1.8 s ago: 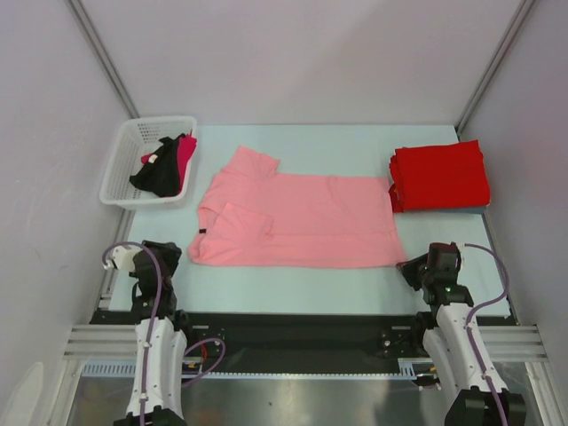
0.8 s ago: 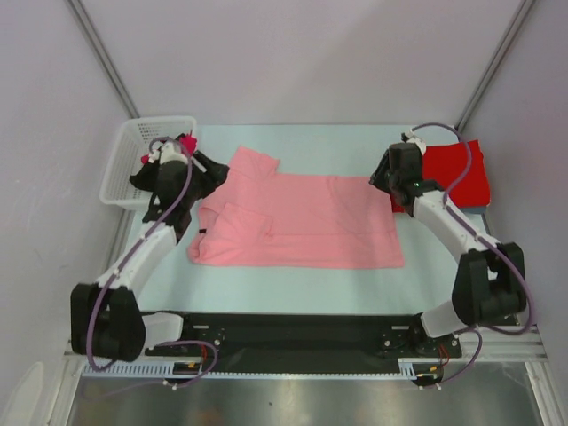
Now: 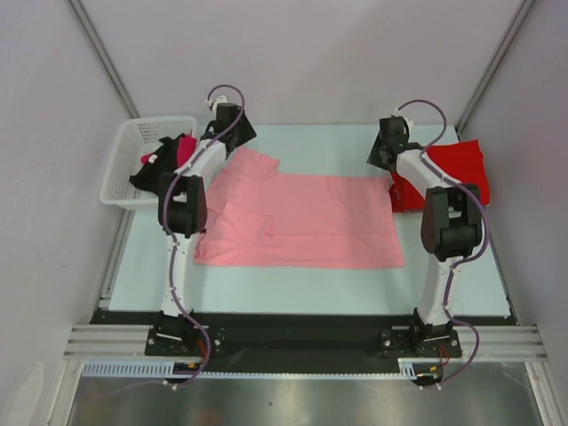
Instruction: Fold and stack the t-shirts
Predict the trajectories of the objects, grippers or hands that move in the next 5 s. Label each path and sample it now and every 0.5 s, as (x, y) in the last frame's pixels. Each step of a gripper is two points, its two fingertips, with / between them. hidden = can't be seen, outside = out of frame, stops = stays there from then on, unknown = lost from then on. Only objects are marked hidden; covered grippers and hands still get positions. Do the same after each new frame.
robot's left gripper: (237, 141)/(252, 133) (229, 156)/(241, 148) (232, 155)/(242, 150) (239, 153)/(239, 153) (229, 152)/(229, 152) (227, 153)/(227, 153) (226, 154)/(226, 154) (224, 143)/(224, 143) (224, 145)/(224, 145) (224, 143)/(224, 143) (227, 152)/(227, 152)
robot's right gripper: (374, 162)/(384, 165) (373, 166)/(383, 170) (372, 167)/(381, 170) (373, 166)/(384, 170) (375, 175)/(386, 178) (379, 176)/(391, 178) (381, 175)/(381, 175) (379, 176)/(379, 176) (378, 171)/(389, 174) (382, 177)/(385, 177) (380, 177)/(380, 177)

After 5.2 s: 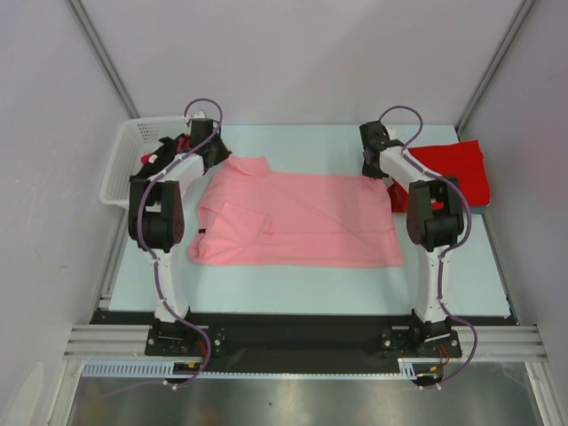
pink t-shirt: (289, 217) (289, 221) (290, 227) (292, 233) stops
robot's left gripper: (227, 154)/(227, 154) (226, 165)/(226, 165) (210, 174)/(210, 174) (204, 203)/(204, 203) (208, 220)/(208, 220) (201, 231)/(209, 227) (202, 231)/(213, 224) (209, 202)/(219, 194) (219, 215)/(228, 207) stops
robot's right gripper: (377, 177)/(377, 177) (385, 191)/(385, 191) (390, 204)/(390, 204) (392, 215)/(392, 215) (395, 222)/(395, 222) (393, 222)/(403, 228) (367, 208)/(374, 211) (276, 199)/(285, 200) (251, 212)/(257, 213) (251, 220)/(251, 220) (261, 238)/(261, 238)

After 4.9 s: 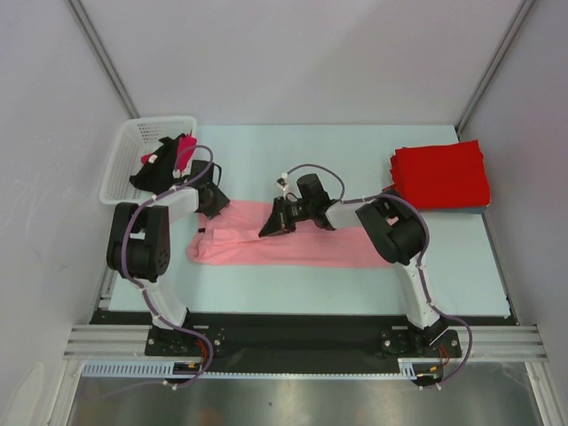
robot's left gripper: (218, 213)/(225, 206) (215, 218)/(223, 211) (217, 217)/(225, 210) (218, 217)/(226, 211) (217, 217)/(226, 211) (211, 228)/(220, 221) (211, 255)/(221, 247) (215, 260)/(222, 255) (217, 262)/(221, 259) stops
robot's right gripper: (260, 236)/(260, 236) (259, 242)/(267, 242) (233, 219)/(242, 217) (230, 238)/(235, 238) (243, 260)/(247, 258) (259, 251)/(265, 252) (261, 249)/(268, 251) (265, 254)/(265, 254) (266, 252)/(266, 252) (271, 250)/(271, 250) (272, 248)/(272, 248)

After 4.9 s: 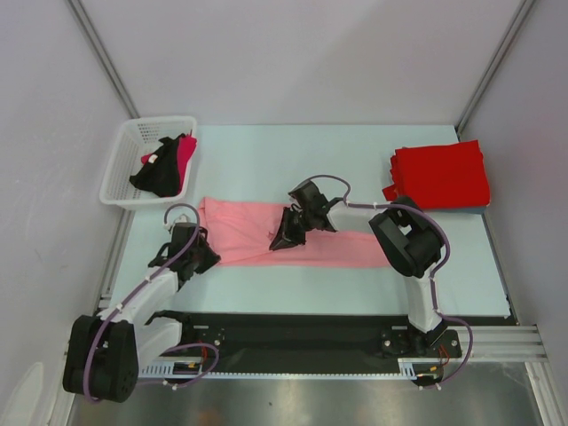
pink t-shirt: (292, 234) (292, 234) (292, 234) (292, 234) (292, 234) (292, 234) (293, 234) (293, 227) (296, 219) (300, 214) (304, 211)
robot's left gripper: (218, 258)/(218, 258) (216, 255)/(216, 255) (211, 259)/(218, 254) (203, 232)/(217, 222) (216, 204)/(224, 194) (222, 203)/(227, 196) (225, 206)/(225, 206) (230, 193)/(230, 193) (241, 175)/(241, 175) (250, 164)/(250, 164) (272, 149)/(272, 149)
robot's right gripper: (272, 249)/(272, 249) (271, 248)/(278, 250) (287, 233)/(292, 234) (329, 243)/(334, 243) (341, 245)/(346, 245) (342, 245)/(347, 245) (343, 247)/(348, 247) (352, 260)/(364, 260) (380, 263)/(391, 267) (381, 266)/(381, 266) (332, 287)/(332, 287)

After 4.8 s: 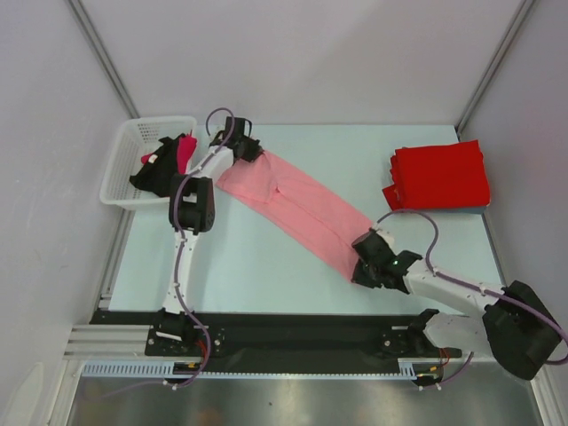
robot's left gripper: (263, 152)/(263, 152) (300, 151)/(300, 151) (337, 163)/(339, 160) (301, 151)/(313, 137) (270, 190)/(287, 182) (257, 235)/(276, 229) (255, 268)/(277, 262) (261, 276)/(272, 273) (260, 288)/(270, 285) (266, 293)/(274, 290) (270, 293)/(274, 291)
robot's right gripper: (354, 279)/(354, 279) (275, 297)/(283, 297) (316, 229)/(333, 235) (346, 196)/(359, 204) (342, 165)/(350, 171) (342, 155)/(342, 155) (341, 159)/(350, 165) (337, 227)/(346, 230) (334, 284)/(345, 286) (335, 294)/(340, 296) (339, 292)/(347, 294)

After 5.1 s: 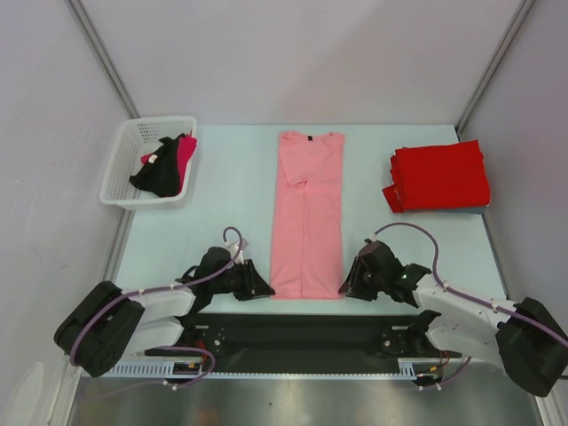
pink t-shirt: (308, 216) (308, 210) (309, 200) (309, 192) (309, 187) (309, 187) (309, 186) (309, 186) (309, 186) (308, 188) (308, 193)
robot's left gripper: (271, 293)/(274, 291) (273, 293)/(273, 293) (277, 258)/(277, 258) (278, 211)/(278, 211) (281, 198)/(281, 198) (272, 195)/(285, 183) (265, 230)/(278, 221) (268, 233)/(277, 227) (272, 235)/(278, 232) (274, 237)/(274, 237) (271, 237)/(271, 237)
robot's right gripper: (340, 291)/(346, 294) (342, 295)/(342, 295) (345, 256)/(345, 256) (341, 213)/(341, 213) (343, 197)/(343, 197) (338, 186)/(354, 198) (340, 230)/(350, 235) (339, 238)/(342, 240) (340, 239)/(341, 239) (340, 237)/(340, 237) (346, 233)/(346, 233)

